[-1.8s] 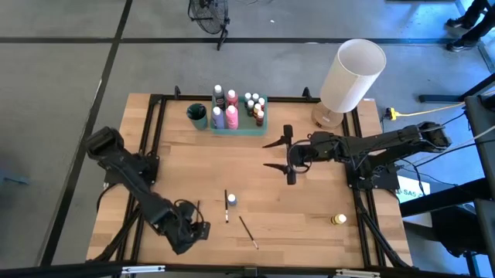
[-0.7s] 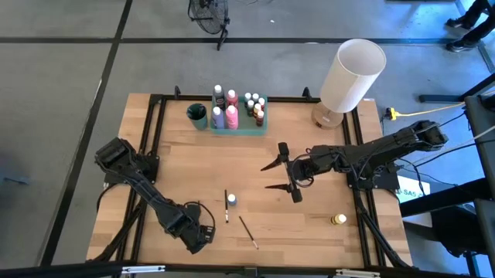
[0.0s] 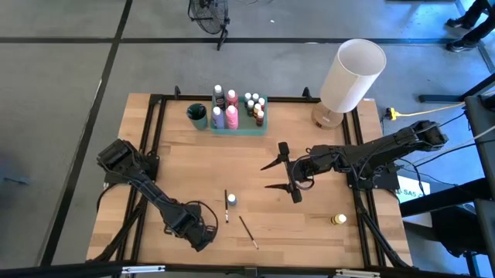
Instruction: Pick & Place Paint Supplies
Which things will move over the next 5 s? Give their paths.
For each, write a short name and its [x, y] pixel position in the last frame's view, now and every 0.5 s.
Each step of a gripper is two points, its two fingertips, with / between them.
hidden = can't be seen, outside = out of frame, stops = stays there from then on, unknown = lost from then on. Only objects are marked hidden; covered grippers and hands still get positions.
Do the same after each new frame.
thin dark paintbrush: [196, 217] [196, 217] [195, 217] [201, 199] [218, 176] [241, 155] [239, 122] [223, 85] [201, 74] [184, 80] hidden
robot's left gripper: [187, 236]/[195, 237] [189, 235]/[191, 235] [191, 232]/[192, 232] [190, 217]/[190, 217] [212, 188]/[212, 188] [225, 154]/[225, 154] [225, 114]/[225, 114] [205, 75]/[205, 75] [175, 65]/[175, 65] [158, 72]/[158, 72] [161, 80]/[161, 80]
robot's right gripper: [264, 187]/[260, 171] [264, 187]/[260, 171] [265, 187]/[260, 171] [265, 187]/[260, 171] [271, 205]/[263, 189] [280, 238]/[269, 223] [284, 254]/[274, 238] [278, 254]/[271, 237] [275, 252]/[269, 235] [272, 245]/[267, 229] [271, 245]/[267, 228]

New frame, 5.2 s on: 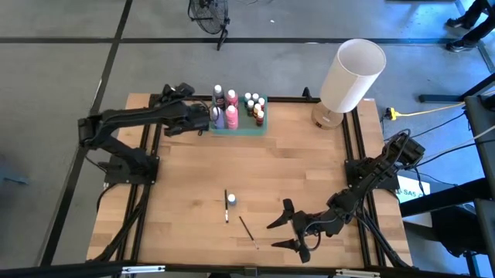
robot's left gripper: [166, 85]/[166, 85] [174, 89]/[174, 89] [177, 93]/[177, 93] [176, 98]/[176, 98] [181, 99]/[181, 99] [181, 100]/[181, 100] [184, 103]/[184, 103] [191, 99]/[189, 100] [190, 91]/[188, 92] [198, 97]/[198, 98] [205, 132]/[206, 136]

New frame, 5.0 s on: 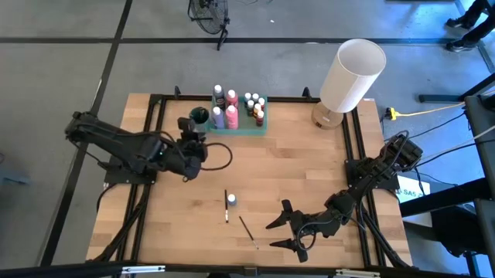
robot's left gripper: [205, 132]/[206, 136] [209, 136]/[211, 145] [223, 203]/[218, 213] [236, 216]/[231, 227] [231, 220]/[225, 230] [227, 229]/[220, 239] [230, 224]/[224, 233] [234, 216]/[227, 229] [235, 188]/[234, 205] [227, 189]/[226, 205] [221, 180]/[222, 193]
robot's right gripper: [270, 245]/[266, 228] [270, 245]/[266, 228] [269, 243]/[265, 226] [266, 237]/[263, 221] [265, 237]/[262, 221] [266, 237]/[262, 221] [265, 236]/[262, 220] [263, 233]/[261, 217] stops

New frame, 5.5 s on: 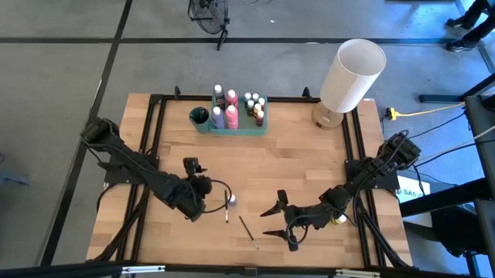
robot's left gripper: [207, 169]/[209, 182] [214, 183]/[214, 196] [221, 189]/[219, 202] [224, 190]/[222, 203] [231, 193]/[229, 206] [236, 193]/[234, 206] [236, 192]/[235, 204] [236, 193]/[235, 203] [236, 193]/[235, 201] stops
robot's right gripper: [263, 233]/[260, 216] [262, 231]/[260, 215] [262, 231]/[260, 215] [262, 231]/[260, 214] [262, 231]/[260, 214] [262, 231]/[260, 214] [262, 231]/[260, 214] [262, 231]/[260, 214] [262, 230]/[260, 214] [260, 223]/[260, 206] [260, 221]/[260, 205]

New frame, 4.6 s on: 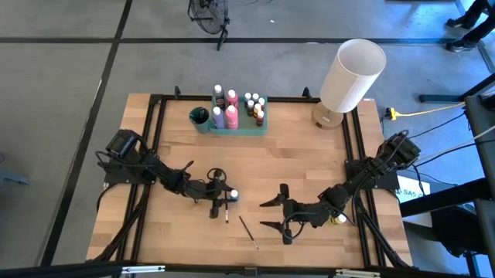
small blue paint bottle with white cap: [234, 196] [231, 194] [234, 191] [237, 187] [240, 184] [243, 184] [245, 183] [246, 184] stops
black paintbrush with silver ferrule: [226, 206] [222, 206] [218, 207] [213, 208] stops
robot's left gripper: [237, 193]/[237, 200] [234, 190]/[233, 198] [239, 184]/[239, 193] [239, 181]/[240, 189] [242, 181]/[242, 190] [246, 179]/[247, 187] [249, 179]/[250, 187] [250, 180]/[250, 188] [250, 180]/[250, 188] [250, 182]/[249, 191] [246, 178]/[246, 189]
robot's right gripper: [260, 222]/[260, 206] [259, 221]/[260, 205] [257, 202]/[261, 187] [250, 196]/[254, 181] [246, 192]/[249, 177] [246, 190]/[249, 175] [246, 189]/[249, 174] [246, 188]/[248, 176] [246, 186]/[247, 180] stops

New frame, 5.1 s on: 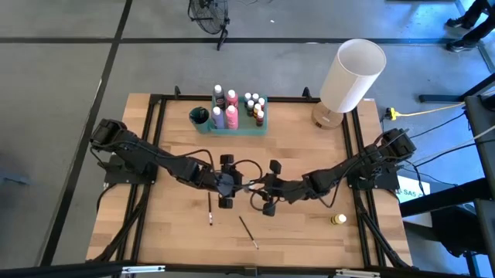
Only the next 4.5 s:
small blue paint bottle with white cap: [248, 187] [257, 184] [276, 164] [275, 149] [270, 134] [264, 120] [274, 126] [288, 137] [302, 148] [283, 143]
robot's left gripper: [244, 176]/[243, 187] [219, 172]/[220, 182] [201, 169]/[202, 179] [193, 176]/[194, 185] [193, 178]/[193, 187] [194, 178]/[194, 187] [194, 178]/[194, 187] [196, 178]/[197, 187] stops
robot's right gripper: [249, 189]/[250, 182] [253, 184]/[255, 178] [262, 172]/[266, 166] [265, 143]/[269, 138] [251, 121]/[256, 117] [252, 118]/[256, 114] [273, 125]/[277, 120] [304, 131]/[309, 126] [299, 145]/[303, 140] [279, 144]/[282, 139]

